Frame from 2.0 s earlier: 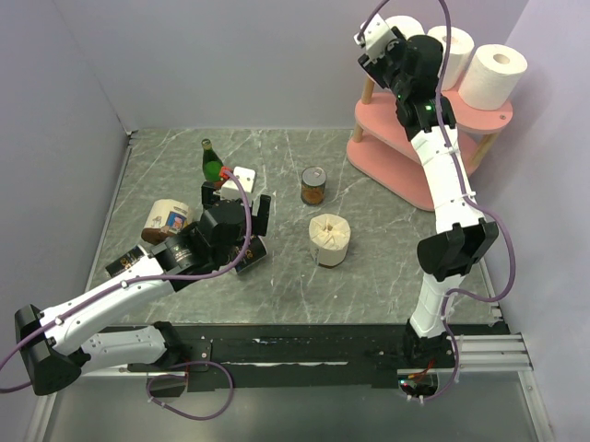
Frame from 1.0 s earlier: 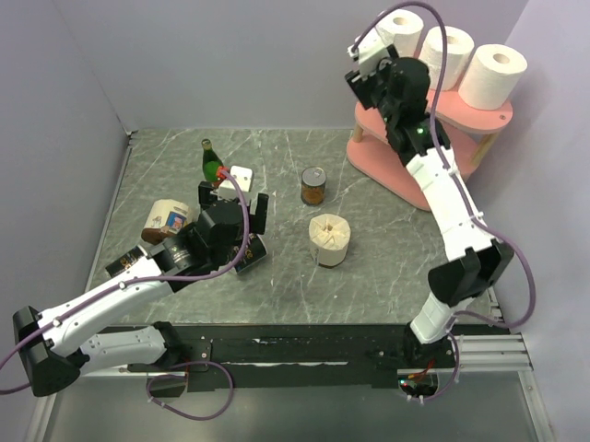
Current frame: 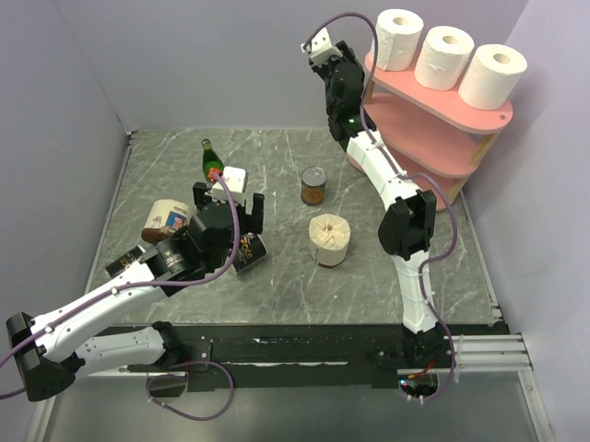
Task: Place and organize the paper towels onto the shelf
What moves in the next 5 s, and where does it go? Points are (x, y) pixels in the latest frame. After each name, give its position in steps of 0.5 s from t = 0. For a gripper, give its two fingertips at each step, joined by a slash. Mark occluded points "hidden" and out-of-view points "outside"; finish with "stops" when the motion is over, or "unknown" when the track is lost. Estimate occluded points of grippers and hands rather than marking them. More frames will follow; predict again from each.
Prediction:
robot's left gripper: (221, 195)/(258, 202) (222, 195)/(259, 202) (222, 195)/(259, 202) (222, 195)/(259, 202) (218, 194)/(255, 200) (196, 190)/(236, 192) (185, 195)/(225, 195) stops
robot's right gripper: (335, 55)/(349, 48) (354, 39)/(371, 33) (363, 38)/(379, 33) (366, 48)/(382, 42) (333, 82)/(353, 72) (331, 180)/(348, 172) (317, 236)/(329, 231) (310, 246)/(325, 240) (308, 242)/(324, 235) (305, 238)/(322, 231) (309, 238)/(327, 230)

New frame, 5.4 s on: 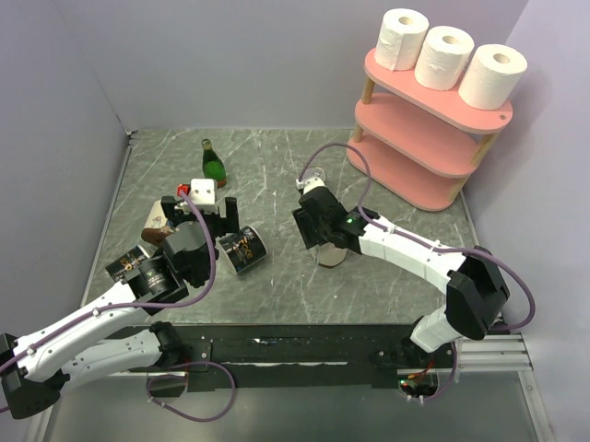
cream wrapped roll with brown base: (329, 240) (329, 240) (329, 240) (329, 240) (329, 240) (329, 240) (329, 240) (329, 240) (330, 240) (343, 230) (396, 174)
robot's right gripper: (308, 237)/(325, 229) (313, 236)/(330, 227) (307, 239)/(323, 230) (307, 234)/(321, 226) (306, 238)/(321, 229) (309, 242)/(324, 232) (309, 242)/(324, 233) (311, 242)/(325, 232) (313, 241)/(323, 233) (326, 234)/(334, 226) (386, 170)/(396, 164)

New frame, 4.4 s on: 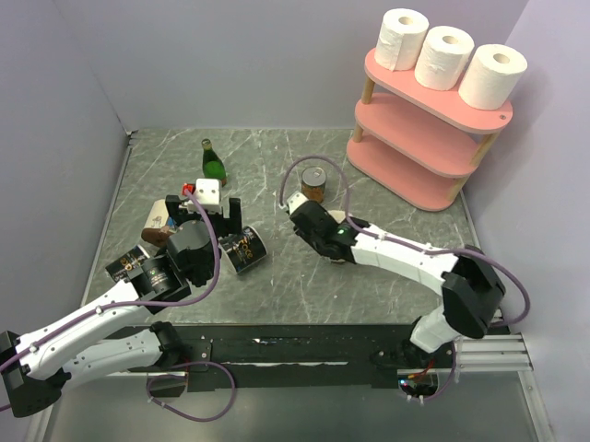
cream wrapped roll with brown base: (336, 237) (390, 181) (425, 145) (431, 140) (434, 137) (434, 137) (433, 138) (439, 136) (443, 134) stops
robot's left gripper: (193, 198)/(232, 199) (191, 197)/(231, 199) (193, 197)/(233, 199) (195, 197)/(234, 199) (196, 196)/(236, 199) (196, 196)/(236, 199) (196, 196)/(235, 199) (196, 196)/(236, 199) (196, 196)/(236, 199) (196, 197)/(235, 198) (155, 205)/(187, 188)
robot's right gripper: (322, 239)/(330, 230) (379, 179)/(389, 172) (401, 151)/(411, 144) (412, 139)/(421, 131) (415, 132)/(428, 120) (410, 119)/(424, 108) (403, 132)/(407, 128) (415, 139)/(418, 136) (425, 133)/(428, 130) (399, 135)/(406, 130) (348, 177)/(379, 157)

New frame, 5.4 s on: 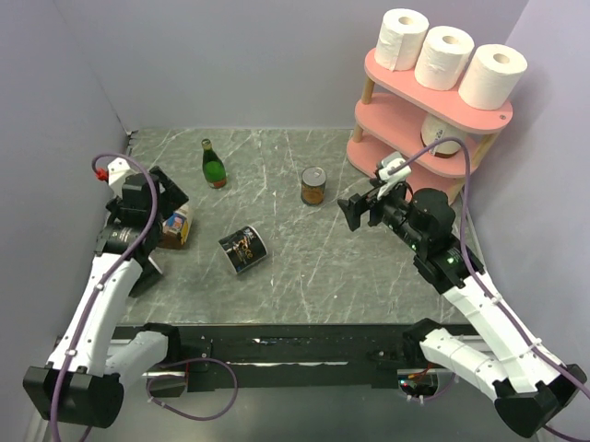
black wrapped roll: (243, 250) (243, 250) (243, 250) (243, 250) (242, 250) (240, 251) (265, 248) (317, 239) (383, 201) (399, 189) (407, 182)
robot's left gripper: (149, 213)/(177, 191) (200, 244)/(225, 230) (206, 247)/(228, 235) (202, 251)/(225, 238) (201, 253)/(223, 239) (201, 252)/(222, 237) (191, 228)/(217, 213) (174, 194)/(206, 182) (171, 200)/(204, 190) stops
robot's right gripper: (339, 199)/(368, 180) (313, 215)/(334, 203) (267, 234)/(283, 229) (248, 236)/(262, 231) (242, 243)/(254, 240) (243, 243)/(248, 242) (251, 245)/(256, 243) (311, 241)/(320, 234) (377, 210)/(385, 202) (391, 193)/(398, 184) (397, 187)/(405, 177)

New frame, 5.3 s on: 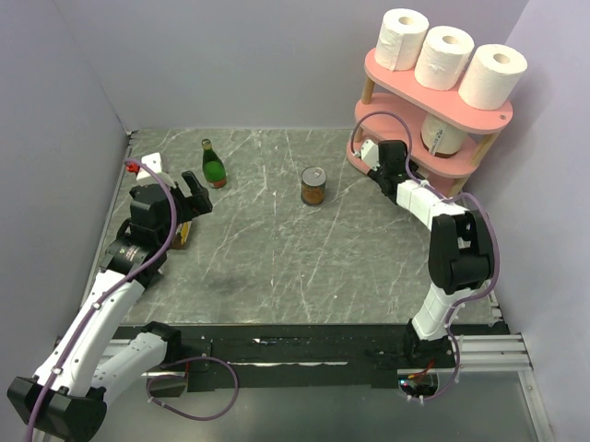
black wrapped roll: (412, 178) (411, 180) (415, 179) (426, 178) stops
cream wrapped roll with colourful label: (169, 224) (169, 224) (169, 224) (169, 224) (169, 224) (169, 224) (169, 224) (169, 224) (169, 223) (170, 219) (183, 221)
robot's left gripper: (172, 199)/(205, 190) (172, 199)/(205, 190) (172, 199)/(206, 190) (173, 200)/(207, 191) (167, 200)/(200, 189) (148, 224)/(174, 201) (161, 236)/(180, 211) (160, 240)/(177, 215) (164, 241)/(180, 218) (167, 235)/(179, 218) (179, 234)/(189, 221)
robot's right gripper: (399, 180)/(410, 166) (388, 173)/(391, 169) (397, 184)/(399, 180) (409, 178)/(411, 174) (393, 168)/(397, 164) (337, 186)/(362, 167) (326, 201)/(354, 182) (323, 209)/(349, 189) (322, 212)/(347, 192) (321, 215)/(346, 195) (321, 218)/(346, 198)

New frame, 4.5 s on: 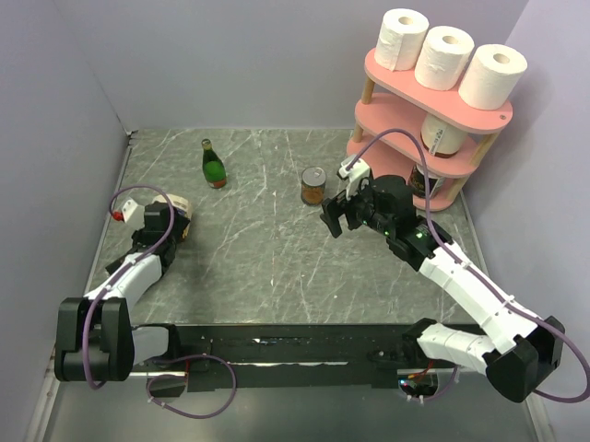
cream wrapped roll with colourful label: (170, 219) (179, 220) (229, 229) (234, 238) (233, 238) (231, 238) (230, 238) (230, 240) (234, 237) (295, 228) (367, 217)
robot's left gripper: (167, 235)/(179, 217) (177, 234)/(187, 221) (221, 246)/(235, 238) (207, 250)/(230, 234) (197, 247)/(216, 233) (196, 248)/(214, 234) (196, 246)/(213, 232) (196, 245)/(213, 231) (181, 221)/(204, 203) (163, 193)/(193, 178) (165, 211)/(197, 200)
robot's right gripper: (321, 215)/(346, 195) (321, 218)/(346, 198) (321, 214)/(347, 196) (285, 202)/(305, 191) (242, 212)/(254, 207) (230, 229)/(240, 226) (228, 231)/(236, 229) (232, 233)/(236, 233) (236, 233)/(239, 232) (296, 237)/(304, 232) (360, 214)/(370, 207)

